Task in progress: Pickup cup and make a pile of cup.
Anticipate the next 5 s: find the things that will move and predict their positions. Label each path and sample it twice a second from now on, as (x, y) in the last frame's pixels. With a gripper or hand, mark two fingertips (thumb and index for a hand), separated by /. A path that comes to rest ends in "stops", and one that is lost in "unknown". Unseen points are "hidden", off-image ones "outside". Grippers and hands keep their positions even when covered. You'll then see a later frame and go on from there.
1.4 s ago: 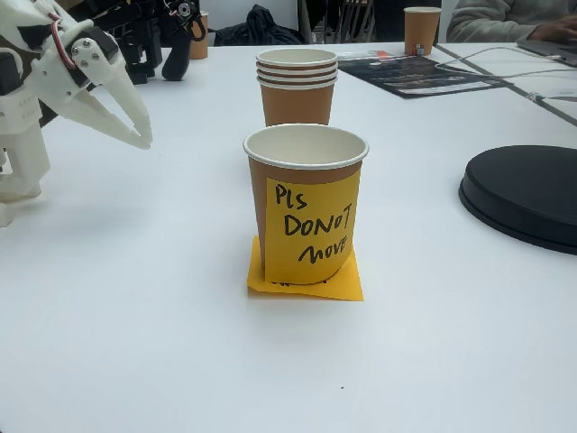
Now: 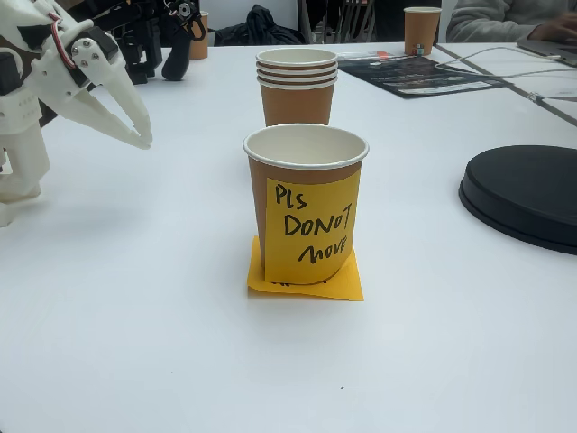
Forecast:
human hand: outside outside outside outside outside outside (200, 32)/(199, 56) (200, 32)/(197, 56) (201, 9)/(205, 30) (209, 0)/(215, 10) outside
gripper: (148, 157)/(148, 157) (148, 157)/(148, 157) (148, 157)/(148, 157) (148, 157)/(148, 157) (148, 157)/(148, 157) (148, 157)/(148, 157) (148, 157)/(148, 157) (148, 157)/(148, 157) (138, 156)/(138, 155) (184, 105)/(184, 105) (227, 49)/(227, 49)

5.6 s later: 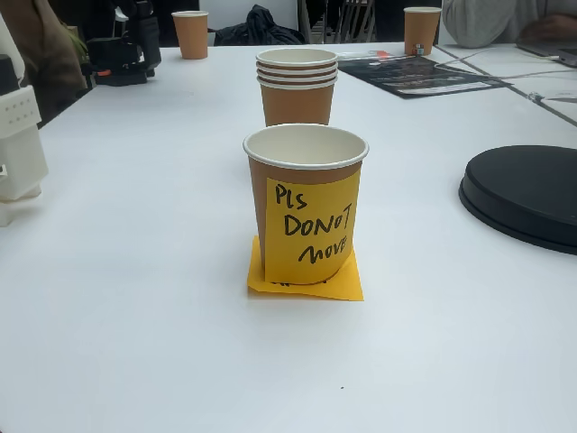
gripper: outside (283, 18)/(304, 7) (262, 56)/(293, 38) (243, 103)/(275, 81) (251, 111)/(282, 88) (225, 117)/(255, 95) (216, 122)/(246, 100) (216, 147)/(246, 123) (224, 165)/(252, 139) (236, 178)/(263, 150) (234, 198)/(260, 169)

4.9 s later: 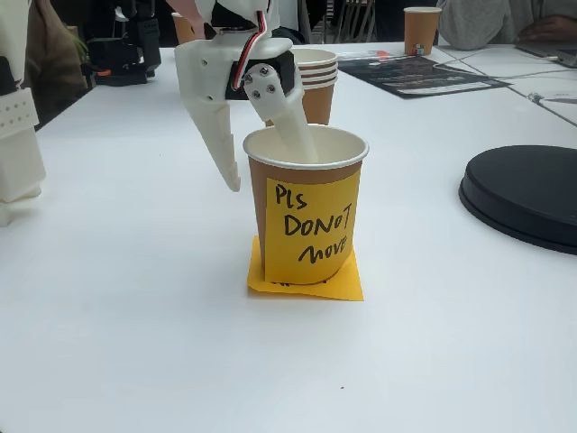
brown paper cup with yellow note: (306, 204) (306, 204) (306, 204) (284, 199) (285, 199) (308, 152) (323, 58) (331, 13) hidden hidden hidden
gripper: (234, 195)/(261, 166) (231, 206)/(258, 176) (231, 206)/(258, 176) (232, 204)/(232, 204) (233, 203)/(233, 203) (258, 166)/(258, 166) (275, 72)/(275, 72) outside outside outside outside

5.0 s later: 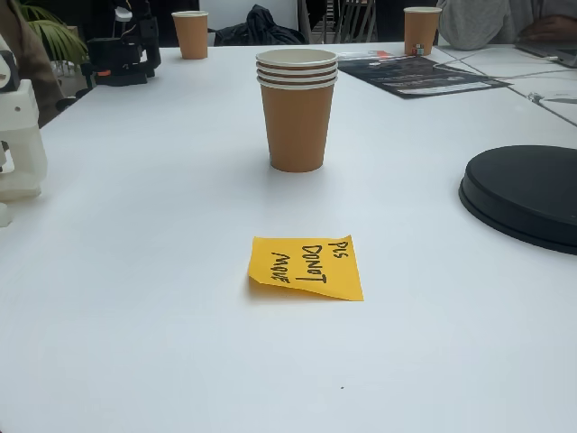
brown paper cup with yellow note: hidden hidden (299, 6) (303, 11) (296, 14) (288, 17) (287, 22) (289, 27) (290, 30) (292, 36) (294, 45)
gripper: outside outside outside outside outside (256, 1)/(256, 1) (255, 10)/(255, 10) (257, 20)/(257, 20) (261, 23)/(261, 23) (262, 28)/(262, 28) (263, 31)/(250, 22)

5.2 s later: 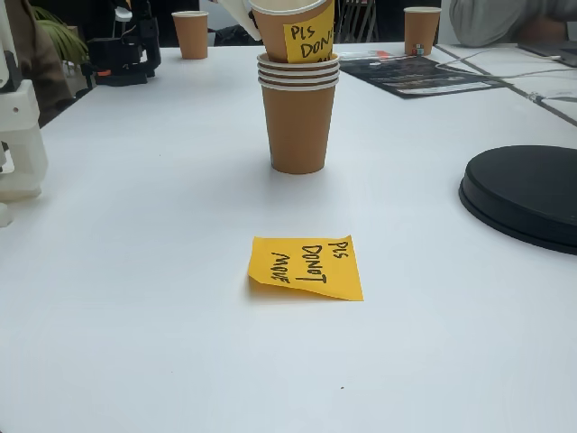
brown paper cup with yellow note: (295, 48) (292, 50) (283, 49) (274, 49) (267, 49) stops
stack of brown paper cups: (298, 112) (298, 112) (291, 113) (284, 114) (278, 115) stops
gripper: (263, 31)/(249, 21) (260, 32)/(247, 22) (233, 51)/(227, 44) (234, 43)/(234, 43) (231, 45)/(231, 44) (227, 48)/(212, 33) (224, 27)/(208, 13) (197, 35)/(187, 19) (183, 22)/(181, 8) (158, 35)/(170, 19) (133, 65)/(150, 45)

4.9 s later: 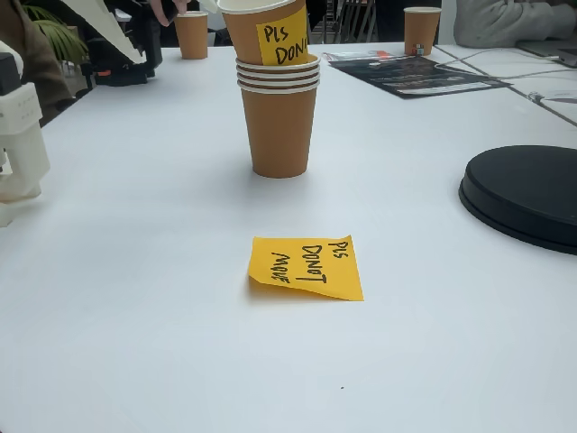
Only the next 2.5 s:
human hand: (187, 0)/(183, 13) (204, 0)/(205, 12) (206, 1)/(204, 24) (200, 12)/(198, 41) (199, 20)/(194, 51) (197, 27)/(192, 57)
gripper: (132, 64)/(149, 44) (172, 55)/(179, 44) (186, 71)/(186, 71) (161, 114)/(161, 114) (148, 144)/(148, 144) (147, 154)/(147, 154)

